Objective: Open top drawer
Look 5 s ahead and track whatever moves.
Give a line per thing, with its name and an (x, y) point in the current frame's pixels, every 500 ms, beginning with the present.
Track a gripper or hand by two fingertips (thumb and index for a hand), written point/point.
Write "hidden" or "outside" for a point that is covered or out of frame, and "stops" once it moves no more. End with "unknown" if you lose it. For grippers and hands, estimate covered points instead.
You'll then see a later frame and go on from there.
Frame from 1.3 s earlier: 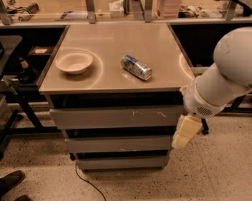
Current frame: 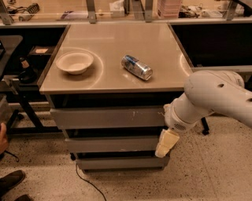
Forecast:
gray top drawer: (120, 115) (120, 115) (120, 115) (120, 115) (120, 115) (120, 115) (120, 116) (120, 118) stops
robot gripper with yellow fingers: (159, 156)/(165, 106) (151, 151)/(157, 104) (143, 146)/(149, 101) (137, 143)/(142, 100) (135, 144)/(139, 102) (133, 148)/(136, 104) (139, 153)/(139, 107) (146, 157)/(144, 110) (153, 161)/(150, 113) (151, 161)/(148, 113) (144, 159)/(144, 113)
human hand: (3, 124)/(0, 130) (6, 121)/(2, 127) (10, 119)/(3, 124) (12, 119)/(4, 124) (12, 126)/(4, 131) (7, 136)/(2, 143) outside outside outside outside outside

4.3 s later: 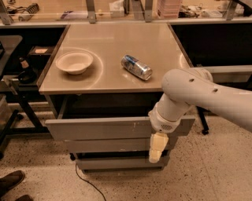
gray top drawer: (120, 120) (120, 120) (120, 120) (120, 121) (120, 123) (121, 127) (121, 130) stops
robot gripper with yellow fingers: (153, 162)/(150, 113) (147, 160)/(145, 113) (146, 160)/(144, 114) (147, 161)/(145, 115) (152, 164)/(150, 120) (166, 180)/(164, 128) (177, 194)/(177, 137) (177, 190)/(175, 136) (181, 186)/(179, 133) (170, 178)/(169, 128) (166, 177)/(164, 128)

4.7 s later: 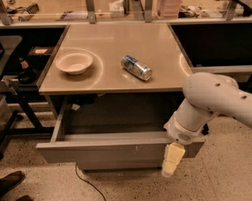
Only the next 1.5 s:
robot gripper with yellow fingers: (166, 175)/(165, 126) (166, 177)/(164, 128) (165, 179)/(163, 131) (165, 180)/(163, 132)

